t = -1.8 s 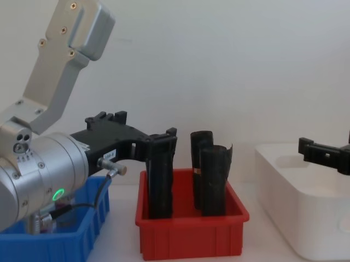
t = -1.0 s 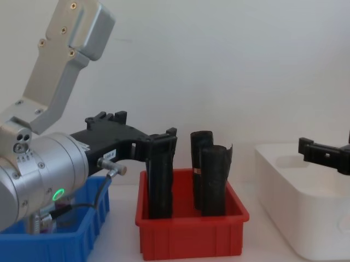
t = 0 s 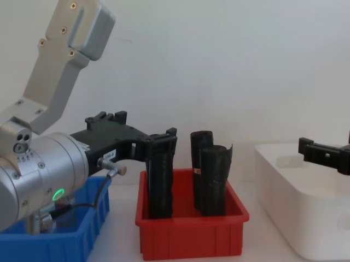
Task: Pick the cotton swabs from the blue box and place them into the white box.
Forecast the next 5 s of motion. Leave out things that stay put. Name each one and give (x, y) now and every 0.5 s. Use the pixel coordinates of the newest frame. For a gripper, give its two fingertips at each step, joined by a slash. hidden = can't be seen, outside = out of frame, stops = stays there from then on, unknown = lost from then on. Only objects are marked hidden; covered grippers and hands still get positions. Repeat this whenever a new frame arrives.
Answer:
clear swab jar with light blue lid: (40, 225) (40, 225) (40, 225) (40, 225) (40, 225) (40, 225) (39, 225) (42, 213) (47, 194) (73, 169) (112, 139)
left gripper: (172, 135)/(121, 118) (160, 136)/(111, 121) (130, 155)/(83, 141) (99, 174)/(54, 161) (70, 192)/(27, 181) (55, 205)/(12, 196) (51, 211)/(15, 204) (55, 199)/(24, 193) (61, 177)/(31, 172) (86, 150)/(58, 145) (125, 120)/(99, 114)

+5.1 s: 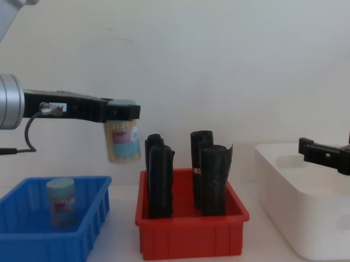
clear swab jar with light blue lid: (122, 132) (164, 118) (186, 110) (192, 108) (194, 108) (194, 107) (194, 107) (194, 107) (195, 105) (202, 103) (228, 102)
left gripper: (135, 112)/(110, 105) (179, 95)/(154, 89) (201, 87)/(176, 82) (208, 84)/(183, 79) (210, 83)/(185, 78) (210, 83)/(185, 78) (211, 83)/(185, 78) (210, 83)/(185, 78) (213, 83)/(177, 75) (215, 84)/(170, 72) (215, 84)/(170, 72)
right gripper: (304, 146)/(349, 137) (302, 146)/(349, 137) (291, 144)/(339, 134) (262, 138)/(306, 123) (224, 128)/(263, 108) (207, 126)/(242, 104) (197, 124)/(229, 102) (190, 119)/(217, 103) (189, 115)/(211, 104) (196, 112)/(217, 102) (222, 111)/(244, 101)

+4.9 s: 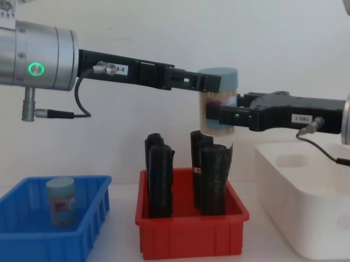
clear swab jar with light blue lid: (218, 102) (258, 103) (292, 120) (319, 144) (315, 195) (331, 220) (336, 224) stops
left gripper: (215, 84)/(170, 72) (215, 84)/(170, 72) (215, 84)/(170, 72) (215, 84)/(170, 72) (215, 84)/(170, 72) (215, 84)/(170, 72) (215, 84)/(170, 72) (209, 98)/(166, 85) (200, 114)/(158, 98) (189, 126)/(144, 109) (178, 133)/(129, 115)
right gripper: (212, 111)/(233, 101) (251, 112)/(273, 103) (284, 128)/(307, 120) (310, 142)/(334, 136) (308, 152)/(337, 145) (306, 153)/(341, 144) (306, 151)/(342, 142) (304, 153)/(343, 142) (302, 153)/(345, 142) (303, 149)/(348, 139) (304, 146)/(349, 137)

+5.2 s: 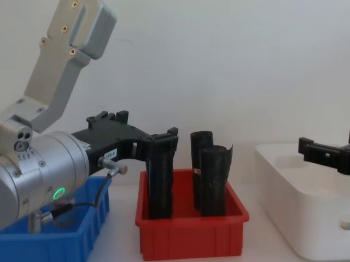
black garbage bag roll: (214, 181) (214, 181) (214, 181) (214, 181) (214, 181) (214, 181) (212, 181) (211, 175) (221, 147) (250, 114) (290, 109)
right gripper: (304, 146)/(349, 137) (302, 145)/(349, 136) (276, 149)/(322, 138) (242, 155)/(286, 141) (219, 161)/(257, 144) (206, 165)/(238, 149) (198, 165)/(222, 152) (199, 157)/(219, 145) (209, 123)/(230, 112) (238, 87)/(260, 76) (276, 81)/(299, 70)

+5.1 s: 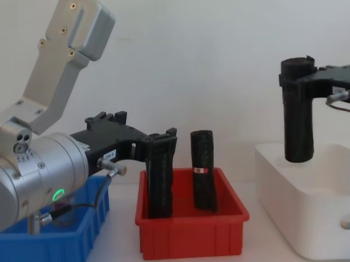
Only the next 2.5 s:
black garbage bag roll: (298, 109) (308, 148) (307, 187) (313, 194) (319, 202) (325, 209)
right gripper: (284, 81)/(308, 70) (295, 92)/(325, 82) (288, 100)/(332, 87) stops

